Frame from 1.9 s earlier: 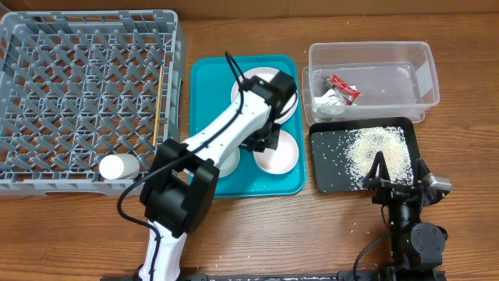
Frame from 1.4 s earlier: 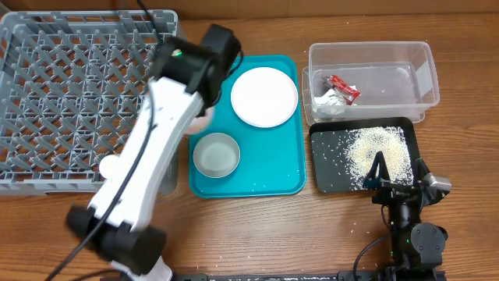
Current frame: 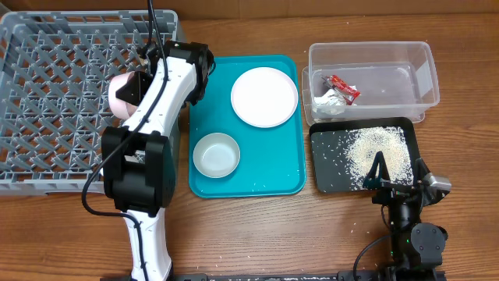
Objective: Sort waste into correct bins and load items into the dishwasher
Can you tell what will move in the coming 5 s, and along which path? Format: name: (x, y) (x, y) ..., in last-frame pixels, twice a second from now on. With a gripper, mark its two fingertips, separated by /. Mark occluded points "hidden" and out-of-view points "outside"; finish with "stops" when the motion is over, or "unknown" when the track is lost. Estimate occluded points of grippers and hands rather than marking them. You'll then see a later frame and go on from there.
small pink bowl: (125, 96) (145, 113) (148, 115) (148, 115) (148, 115) hidden hidden (150, 119) stops
grey bowl: (216, 155) (216, 155) (216, 155) (216, 155) (219, 148) hidden hidden (95, 111) (96, 113) (98, 116) (103, 113)
robot's left gripper: (119, 97)/(120, 97) (151, 111)/(166, 113) (192, 124)/(207, 123) (191, 146)/(207, 144) (203, 160)/(203, 160) (129, 130)/(129, 130) (71, 113)/(71, 113) (82, 114)/(82, 114) (82, 115)/(82, 115) (89, 123)/(90, 123) (93, 116)/(93, 116)

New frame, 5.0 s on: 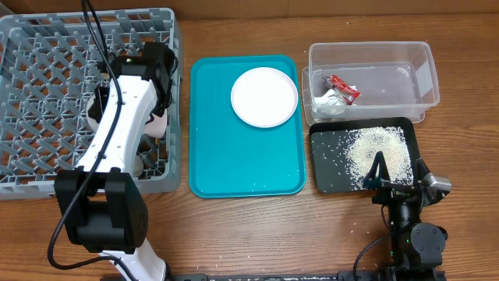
small pink bowl: (151, 116) (151, 116) (151, 116) (151, 116) (152, 114) hidden (156, 104) (156, 104) hidden hidden (156, 104)
grey bowl: (103, 112) (93, 111) (93, 119) (100, 119) (114, 124) (131, 126) (132, 125) (132, 125) hidden hidden (132, 125)
pale pink plate: (264, 97) (264, 97) (264, 97) (264, 97) (264, 97) (264, 97) (264, 97) (259, 111) hidden hidden (47, 105)
robot's left gripper: (92, 115)/(92, 115) (74, 111)/(74, 111) (81, 121)/(81, 121) (90, 118)/(90, 118) (103, 122)/(109, 122) (159, 90)/(191, 86) (223, 97)/(246, 94) (237, 123)/(238, 123) (167, 103)/(168, 103) (61, 102)/(61, 102) (21, 120)/(21, 120)

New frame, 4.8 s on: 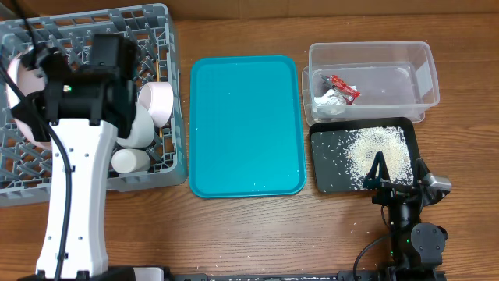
pale pink plate: (34, 100) (72, 114) (81, 130) stops
robot's left gripper: (16, 115)/(16, 115) (52, 122)/(53, 121) (44, 120)/(84, 119) (98, 134)/(157, 130) (132, 150)/(186, 153) (101, 144)/(162, 150) (139, 160)/(186, 165) (156, 165)/(197, 170) stops

